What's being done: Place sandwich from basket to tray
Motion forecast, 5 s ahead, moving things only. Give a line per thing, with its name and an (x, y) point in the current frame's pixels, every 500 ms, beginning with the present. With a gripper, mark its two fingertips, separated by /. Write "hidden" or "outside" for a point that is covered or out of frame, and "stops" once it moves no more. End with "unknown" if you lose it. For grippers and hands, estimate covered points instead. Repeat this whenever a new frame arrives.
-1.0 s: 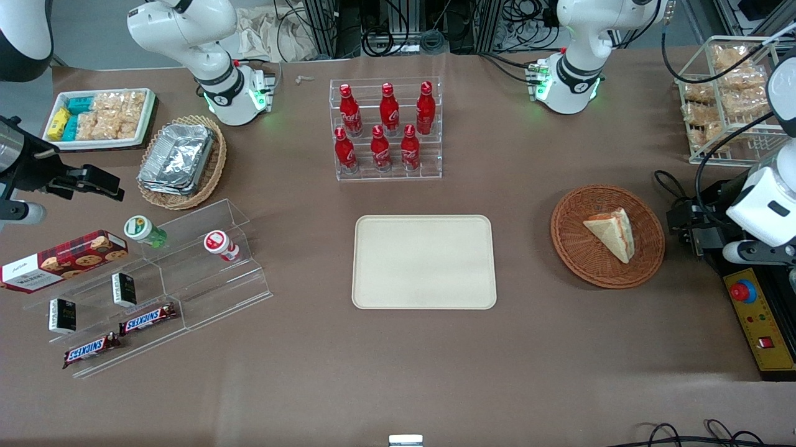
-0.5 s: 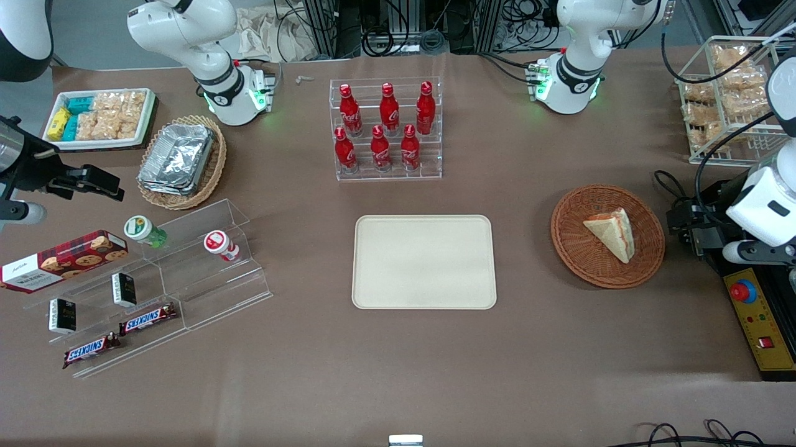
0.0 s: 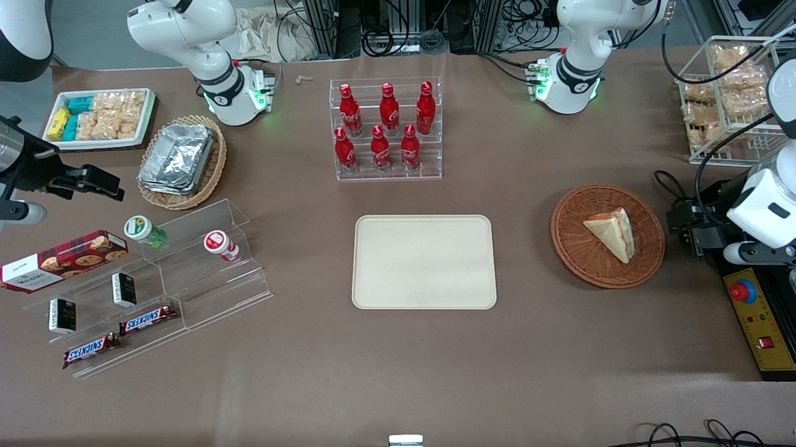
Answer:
triangular sandwich: (612, 233) (612, 233) (612, 233) (612, 233) (612, 233) (612, 233) (612, 233) (612, 233) (616, 236) (613, 241) (592, 242)
gripper: (672, 231)/(724, 230) (679, 222)/(731, 219) (662, 220)/(709, 216) (634, 219)/(674, 208) (614, 228)/(649, 216) (603, 228)/(634, 213) (601, 235)/(629, 218) (604, 232)/(619, 221) (615, 231)/(622, 225) (624, 237)/(630, 233) (589, 231)/(595, 228)

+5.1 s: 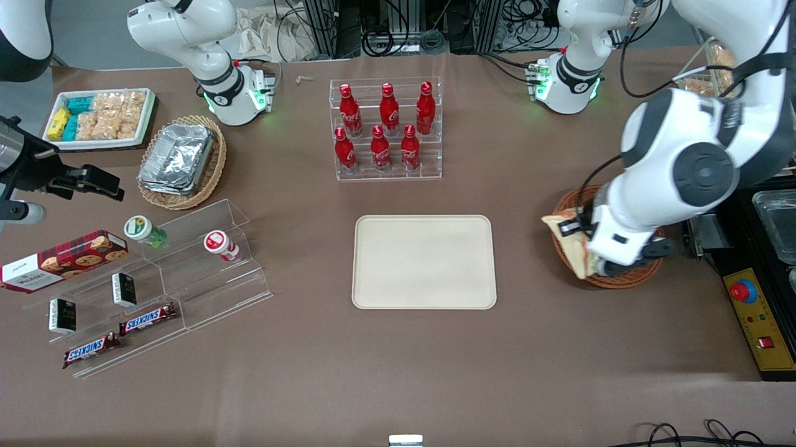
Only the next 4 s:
triangular sandwich: (577, 241) (522, 245) hidden hidden hidden (474, 263) stops
gripper: (571, 230)/(578, 227) (510, 232)/(517, 230) (482, 241)/(488, 241) (477, 248)/(483, 248) (469, 252)/(485, 253) (478, 255)/(515, 255) (556, 248)/(602, 248) (637, 232)/(690, 234) (658, 230)/(711, 229)

